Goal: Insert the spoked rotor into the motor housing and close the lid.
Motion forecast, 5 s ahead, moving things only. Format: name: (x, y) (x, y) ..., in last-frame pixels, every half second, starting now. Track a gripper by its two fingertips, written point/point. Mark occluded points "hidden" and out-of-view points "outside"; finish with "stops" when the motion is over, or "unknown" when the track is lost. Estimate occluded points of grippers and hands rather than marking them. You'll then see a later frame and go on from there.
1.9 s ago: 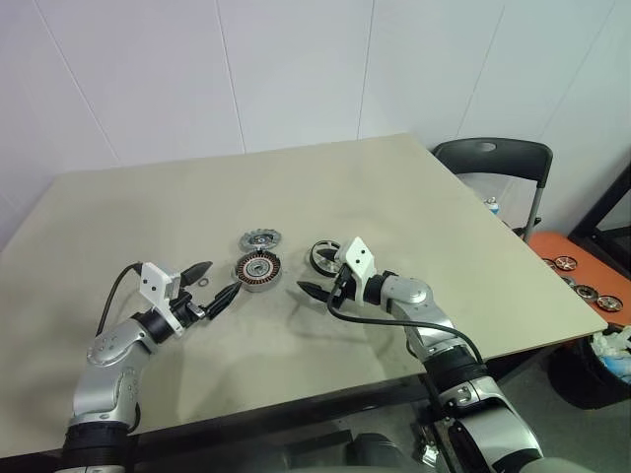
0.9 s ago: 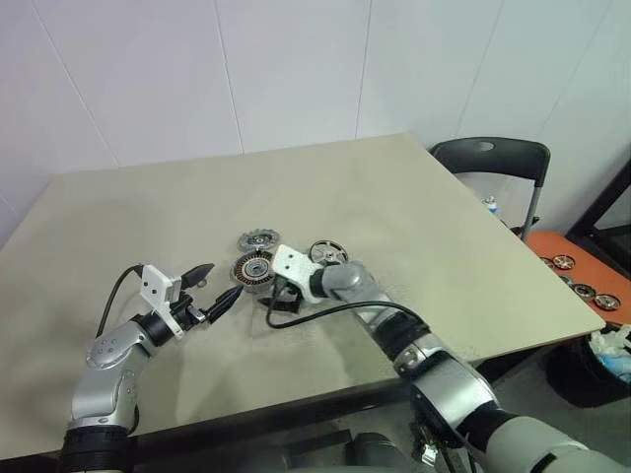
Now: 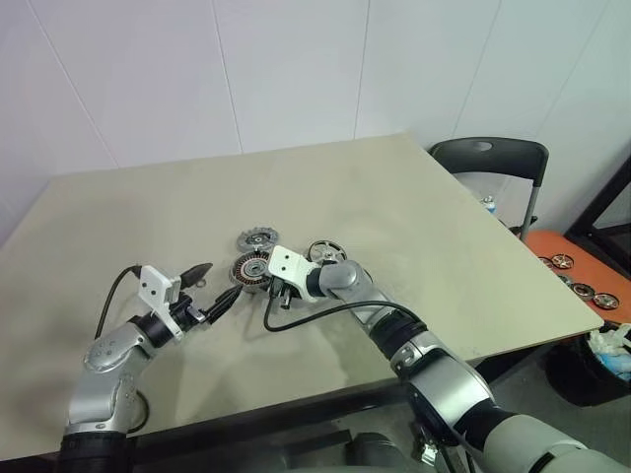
motor housing with copper coils: (254, 272) (264, 267) (266, 272) (271, 290) (271, 302) (274, 302) stops
round grey lid: (257, 240) (289, 235) (289, 242) (284, 257) (289, 267) hidden hidden hidden hidden hidden hidden
small metal ring: (200, 283) (202, 282) (202, 282) (202, 282) (202, 282) hidden hidden hidden (211, 279) (213, 281) hidden
left gripper: (213, 263)/(243, 285) (211, 263)/(242, 283) (212, 263)/(242, 282) (211, 264)/(242, 284) (207, 270)/(236, 287) (209, 273)/(228, 285) (210, 276)/(220, 282) (215, 277)/(221, 281) (208, 273)/(231, 280) (208, 272)/(233, 279) (214, 274)/(228, 277)
right gripper: (270, 261)/(256, 286) (275, 259)/(260, 284) (280, 261)/(264, 287) (284, 273)/(268, 304) (272, 285)/(252, 317) (268, 274)/(253, 300) (263, 263)/(253, 284) (264, 252)/(257, 270) (267, 249)/(260, 266) (267, 247)/(259, 264) (267, 243)/(260, 260)

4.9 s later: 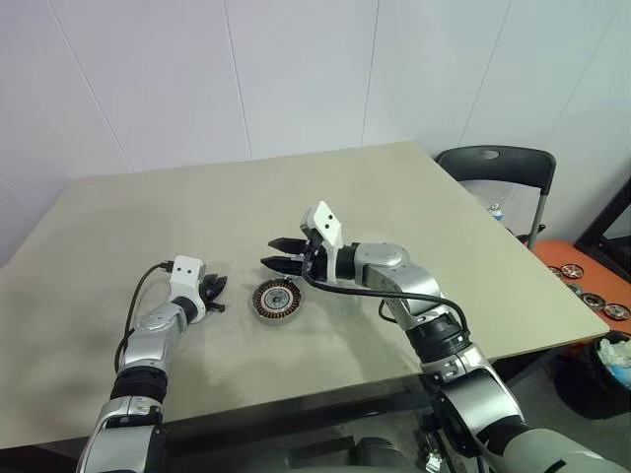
motor housing with copper coils: (277, 302) (280, 302) (278, 302) (280, 303) (282, 304) (283, 305) (284, 303) (294, 308) (300, 311) stops
small metal ring: hidden (218, 281) (216, 283) hidden hidden hidden hidden (291, 279) (294, 285) (304, 299) (305, 306)
left gripper: (216, 275)/(227, 277) (208, 270)/(235, 275) (199, 274)/(233, 279) (205, 276)/(229, 280) (211, 278)/(225, 281) (217, 280)/(223, 281) (226, 279)/(230, 281) (264, 275)/(269, 280) (290, 278)/(294, 285) (302, 291)/(305, 299) (304, 300)/(307, 306)
right gripper: (267, 243)/(260, 260) (266, 243)/(258, 260) (268, 246)/(261, 263) (267, 247)/(260, 264) (266, 248)/(259, 265) (266, 248)/(259, 264) (266, 246)/(259, 263) (302, 245)/(294, 259) (331, 243)/(323, 257) (335, 257)/(327, 271) (333, 260)/(325, 274)

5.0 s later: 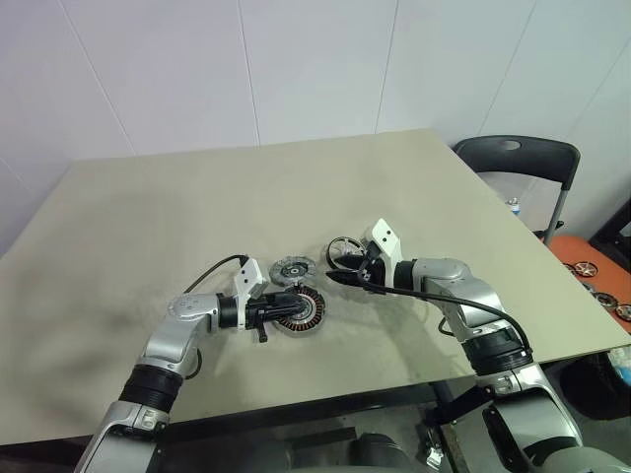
motor housing with copper coils: (300, 311) (300, 311) (291, 312) (291, 312) (291, 312) (291, 312) (288, 312) (282, 314) stops
round grey lid: (293, 271) (293, 271) (307, 274) (308, 274) (309, 275) (309, 275) (307, 275) (300, 276) stops
spoked rotor: (345, 255) (345, 255) (344, 255) (343, 255) (344, 257) (344, 257) (340, 257) (330, 254) (309, 265) (283, 284) (274, 303)
small metal ring: (305, 306) (303, 307) (299, 305) (293, 307) (292, 309) (291, 309) (288, 309) (282, 310) hidden hidden hidden
left gripper: (304, 300)/(307, 306) (301, 299)/(304, 307) (296, 287)/(304, 301) (295, 299)/(297, 303) (293, 297)/(295, 300) (270, 278)/(272, 281) (262, 271)/(264, 273) (261, 268)/(264, 270) (260, 267)/(262, 269) (259, 268)/(261, 271) (242, 269)/(244, 271)
right gripper: (333, 260)/(325, 274) (333, 258)/(325, 272) (328, 256)/(319, 270) (328, 254)/(320, 268) (329, 252)/(320, 266) (338, 256)/(337, 263) (339, 255)/(346, 268) (334, 250)/(341, 261) (319, 259)/(323, 264) (297, 277)/(300, 282) (288, 295)/(291, 298)

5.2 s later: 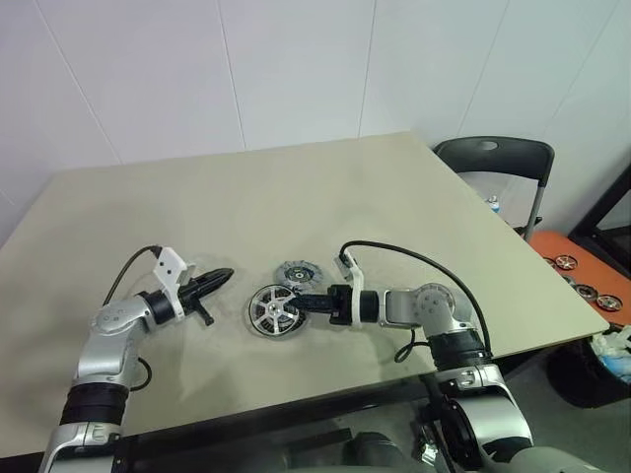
spoked rotor: (274, 310) (276, 301) (279, 286) (276, 292) (278, 293) (276, 297) (277, 300) (279, 303) (281, 305) stops
left gripper: (232, 269)/(234, 271) (237, 269)/(239, 272) (239, 272)/(241, 274) (239, 272)/(241, 274) (239, 272)/(241, 274) (239, 272)/(241, 274) (240, 273)/(242, 275) (240, 274)/(242, 276) (241, 273)/(243, 275) (246, 273)/(248, 275) (254, 273)/(256, 275)
right gripper: (288, 302)/(291, 305) (291, 293)/(294, 297) (292, 281)/(295, 285) (288, 286)/(291, 290) (291, 286)/(294, 290) (289, 289)/(292, 293) (290, 287)/(294, 294) (298, 283)/(302, 291) (322, 277)/(324, 279) (287, 295)/(285, 299) (299, 252)/(301, 254)

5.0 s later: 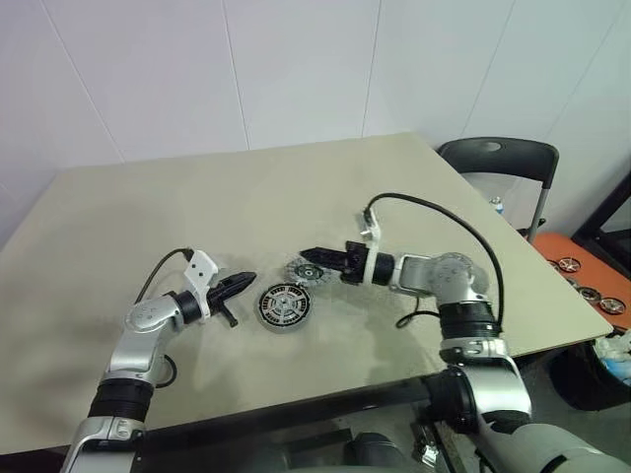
motor housing with copper coils: (285, 308) (282, 308) (280, 307) (280, 311) (291, 309) (296, 320) stops
round grey lid: (309, 272) (304, 272) (298, 262) (287, 260) (294, 272) (298, 298) (295, 315) stops
spoked rotor: (285, 305) (282, 305) (280, 305) (280, 308) (291, 306) (296, 318) hidden hidden hidden hidden hidden
left gripper: (254, 273)/(256, 275) (259, 273)/(261, 275) (257, 270)/(259, 272) (246, 265)/(248, 267) stops
right gripper: (299, 252)/(301, 254) (294, 267)/(302, 277) (294, 261)/(299, 266) (294, 260)/(294, 264) (303, 265)/(301, 274) (308, 284)/(305, 309) (315, 300)/(315, 322) (296, 283)/(290, 321) (297, 292)/(290, 329) stops

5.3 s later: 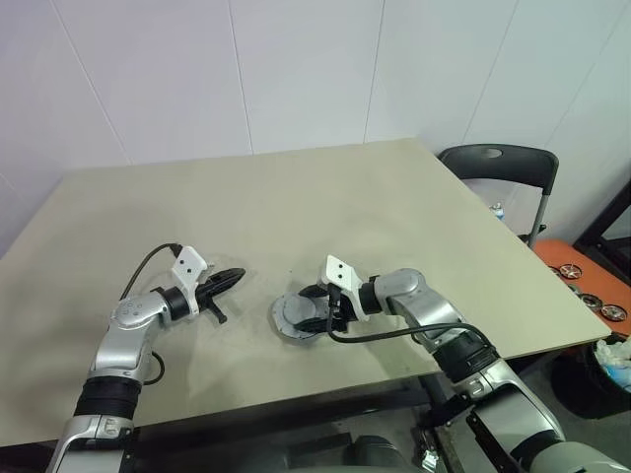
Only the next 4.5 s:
motor housing with copper coils: (299, 319) (300, 320) (302, 320) (302, 321) (302, 322) (301, 322) (301, 323) (298, 324) (291, 325) (283, 326)
round grey lid: (299, 315) (300, 315) (303, 315) (303, 316) (303, 317) (302, 317) (302, 318) (299, 319) (291, 320) (282, 323)
left gripper: (244, 269)/(246, 271) (250, 276)/(252, 278) (256, 285)/(258, 288) (262, 286)/(264, 289) (272, 287)/(274, 290) (303, 299)/(305, 302) (299, 305)/(301, 308) (295, 301)/(297, 304) (284, 294)/(286, 297) (277, 284)/(279, 287)
right gripper: (298, 294)/(293, 326) (299, 293)/(295, 326) (301, 293)/(297, 326) (301, 294)/(297, 327) (302, 296)/(297, 328) (300, 296)/(295, 328) (307, 292)/(296, 322) (308, 307)/(305, 319) (295, 312)/(296, 315) (281, 305)/(283, 307)

